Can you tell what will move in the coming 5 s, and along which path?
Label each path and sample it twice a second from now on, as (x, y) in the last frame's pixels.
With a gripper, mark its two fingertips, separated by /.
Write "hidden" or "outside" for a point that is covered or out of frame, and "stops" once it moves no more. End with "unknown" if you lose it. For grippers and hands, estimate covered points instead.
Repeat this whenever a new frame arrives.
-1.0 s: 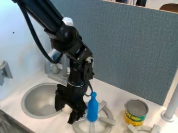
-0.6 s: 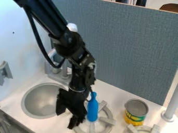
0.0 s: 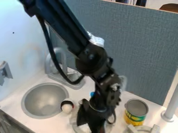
yellow toy item: hidden hidden hidden hidden hidden hidden (110, 132) (126, 131) (132, 131) hidden hidden
black robot gripper: (78, 125)/(92, 132) outside outside outside outside outside outside (122, 131)/(131, 132) (127, 132)/(137, 132) outside outside

